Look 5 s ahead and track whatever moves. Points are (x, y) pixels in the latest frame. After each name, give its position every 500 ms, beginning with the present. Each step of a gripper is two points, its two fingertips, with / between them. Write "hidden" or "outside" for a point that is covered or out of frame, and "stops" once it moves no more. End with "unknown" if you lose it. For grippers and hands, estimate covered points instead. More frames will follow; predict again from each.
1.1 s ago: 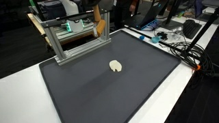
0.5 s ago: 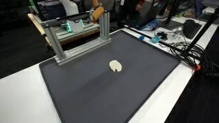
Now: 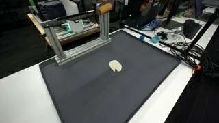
wooden dough roller: (104, 5) (100, 7) (102, 10) (103, 12) (100, 14) (98, 16) (96, 18) (95, 19) (94, 20) stops
gripper: outside outside outside outside outside outside outside (89, 4)/(95, 2) (90, 4)/(95, 3) stops

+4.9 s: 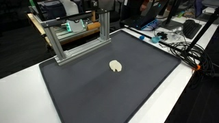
gripper: (90, 4)/(96, 4) (91, 2)/(101, 1) (90, 2)/(101, 1) (89, 6)/(100, 5) (88, 7)/(99, 7) (86, 4)/(98, 5) (86, 3)/(98, 3) (89, 3)/(100, 3) (90, 4)/(100, 4) (87, 6)/(98, 7) (87, 5)/(98, 4)

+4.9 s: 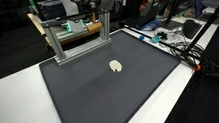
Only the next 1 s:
gripper: (87, 5)/(98, 5) (88, 4)/(99, 0) (86, 2)/outside

